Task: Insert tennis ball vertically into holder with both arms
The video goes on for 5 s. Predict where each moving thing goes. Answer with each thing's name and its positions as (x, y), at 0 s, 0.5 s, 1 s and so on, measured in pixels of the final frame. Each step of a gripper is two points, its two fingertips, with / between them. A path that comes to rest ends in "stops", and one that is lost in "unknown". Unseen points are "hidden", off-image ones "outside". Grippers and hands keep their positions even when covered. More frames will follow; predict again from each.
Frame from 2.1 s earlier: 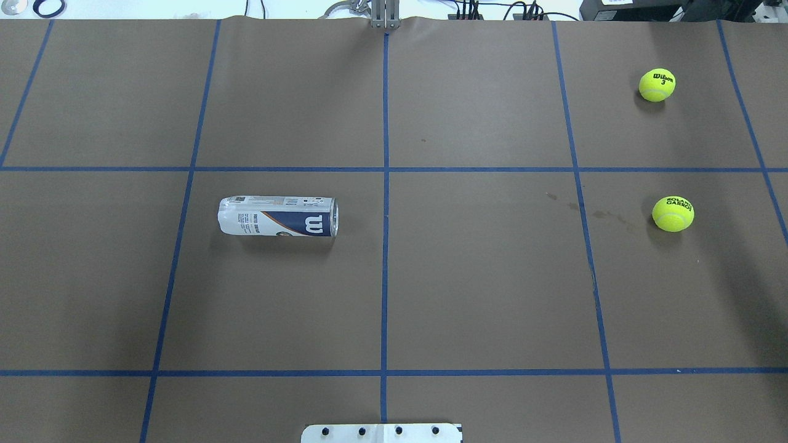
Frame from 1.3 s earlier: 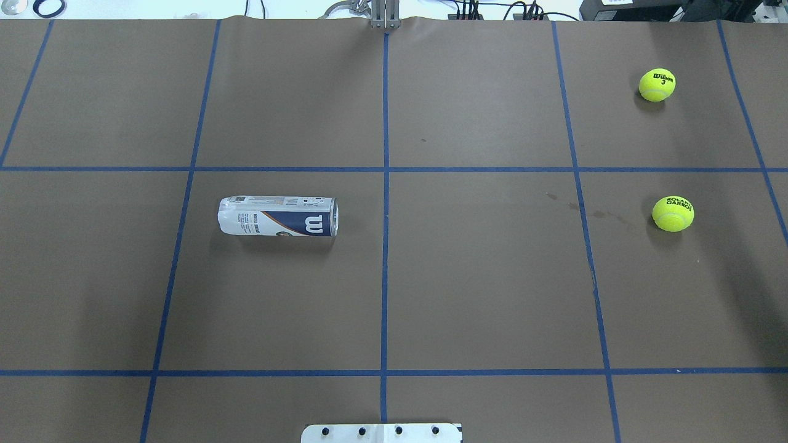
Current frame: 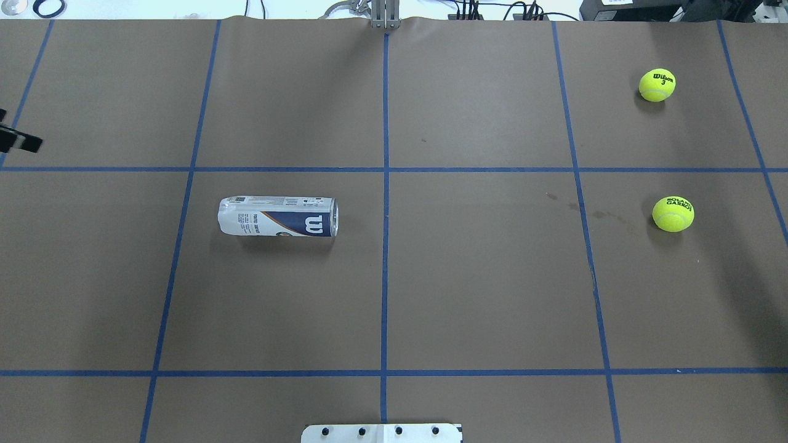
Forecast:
clear tennis ball can: (278, 217) (278, 217) (278, 217) (278, 217) (278, 217) (278, 217) (279, 216) (280, 215) (283, 213) (304, 201) (340, 183)
robot's left gripper: (97, 128)/(123, 160) (244, 149)/(264, 188) (288, 157)/(298, 201) (319, 179)/(327, 223) (332, 189)/(334, 235) (330, 190)/(329, 235) (333, 190)/(332, 235) (332, 193)/(331, 236) (334, 196)/(332, 234) (354, 181)/(354, 218) (381, 141)/(391, 181)

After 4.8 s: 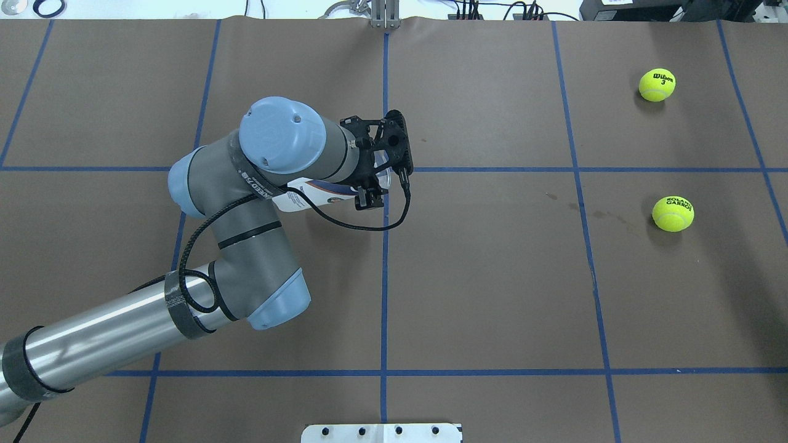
clear tennis ball can: (330, 185) (362, 178) (393, 172) (404, 171) (394, 180) (393, 192) (393, 204) (393, 217) stops
robot's left gripper: (373, 154)/(379, 193) (401, 126)/(419, 164) (412, 117)/(434, 153) (399, 116)/(418, 153) (384, 131)/(402, 169) (379, 146)/(397, 186) (384, 177)/(400, 217) stops
robot's right gripper: outside outside outside outside outside outside (787, 144)/outside (781, 149)/outside (739, 170)/(778, 166) (686, 206)/(727, 197) (667, 211)/(707, 202)

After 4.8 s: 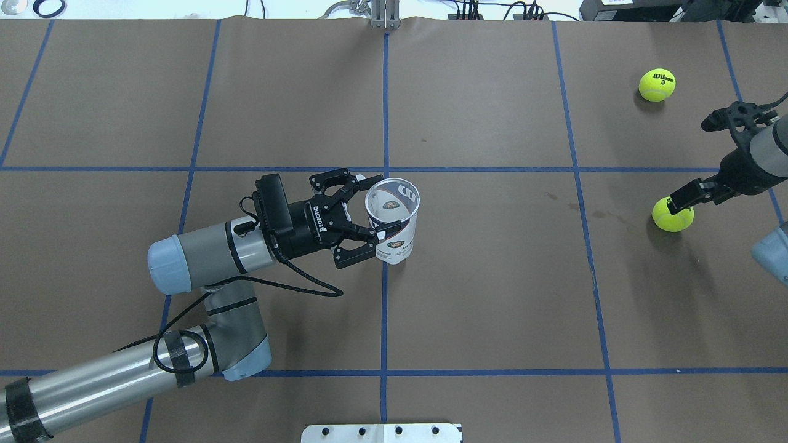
yellow tennis ball: (672, 214) (672, 214) (672, 214) (672, 215) (668, 213) (652, 200) (639, 192) (578, 186) (504, 184) (428, 183) (395, 185)
robot's left gripper: (385, 181)/(400, 222) (384, 182)/(400, 222) (383, 182)/(398, 222) (382, 182)/(398, 222) (377, 184)/(392, 224) (373, 181)/(390, 221) stops
robot's right gripper: (671, 211)/(712, 201) (659, 213)/(699, 203) (654, 217)/(692, 207) (655, 220)/(689, 212) (653, 219)/(681, 211) (636, 206)/(665, 199) (621, 197)/(650, 191) (560, 187)/(593, 187) (488, 181)/(525, 187) (401, 178)/(442, 188) (363, 183)/(404, 193)

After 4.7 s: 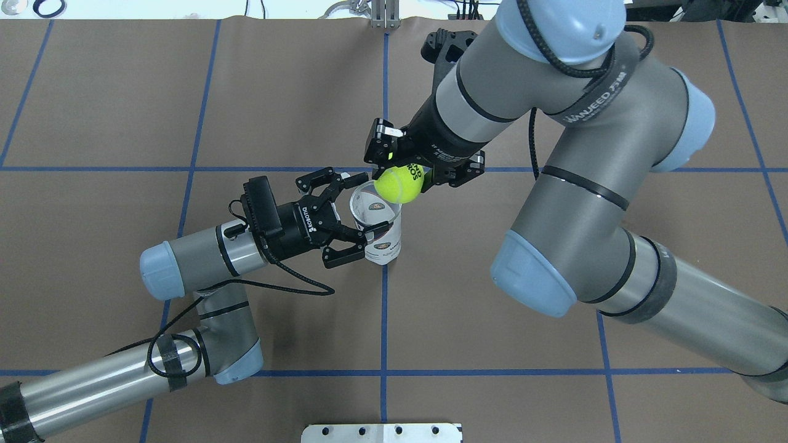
yellow tennis ball: (399, 182) (393, 187) (386, 192) (380, 197) (380, 229) (382, 239) stops
robot's right gripper: (378, 177)/(420, 188) (360, 184)/(402, 194) (359, 188)/(400, 198) (356, 193)/(398, 203) (349, 191)/(407, 203) (350, 191)/(408, 204) (432, 167)/(486, 179) (570, 109)/(619, 109) (639, 83)/(684, 79) (648, 73)/(693, 73) (641, 79)/(685, 80)

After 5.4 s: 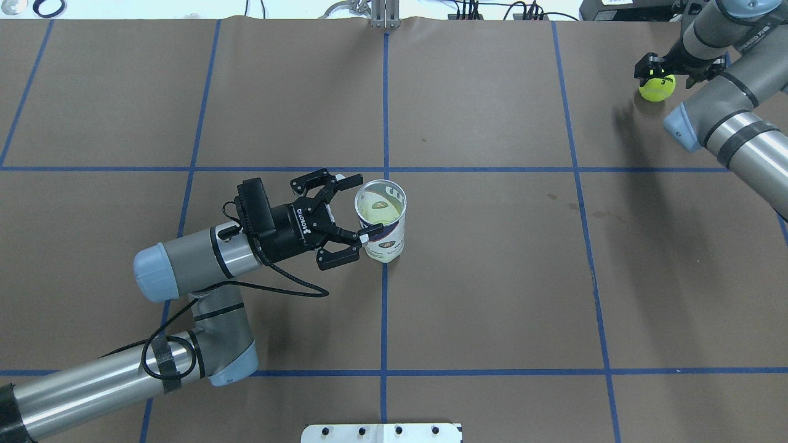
yellow tennis ball: (656, 85) (662, 85) (655, 77) (637, 64) (589, 94) (546, 118) (511, 135) (487, 146) (436, 174) (396, 196) (385, 201)
robot's right gripper: (641, 85)/(684, 86) (642, 89)/(681, 92) (638, 81)/(668, 83) (619, 65)/(651, 70) (568, 95)/(601, 106) (522, 122)/(558, 136) (487, 132)/(523, 149) (442, 149)/(480, 167) (394, 180)/(433, 198) (366, 195)/(405, 211) (363, 196)/(402, 211)

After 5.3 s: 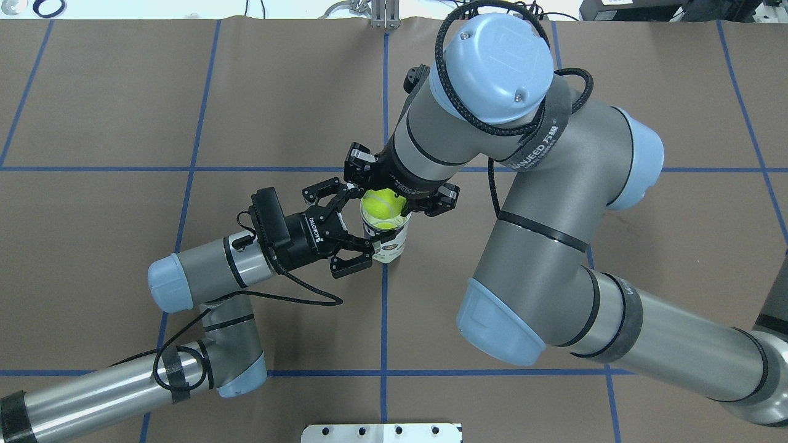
yellow tennis ball: (384, 202) (385, 218) stops
robot's left gripper: (375, 188)/(395, 231) (375, 188)/(395, 232) (374, 189)/(394, 232) (372, 187)/(393, 234) (336, 168)/(359, 216) (212, 91)/(253, 123) (149, 42)/(202, 64) (102, 24)/(157, 47) (71, 37)/(122, 60) (36, 96)/(85, 99) outside/(13, 145)
robot's right gripper: (363, 196)/(401, 211) (354, 190)/(411, 213) (362, 179)/(420, 203) (459, 147)/(514, 166) (534, 130)/(588, 141) (573, 114)/(626, 121) (619, 95)/(672, 96) (630, 93)/(679, 92) (633, 94)/(681, 93) (649, 95)/(697, 93) (707, 104)/(754, 100)

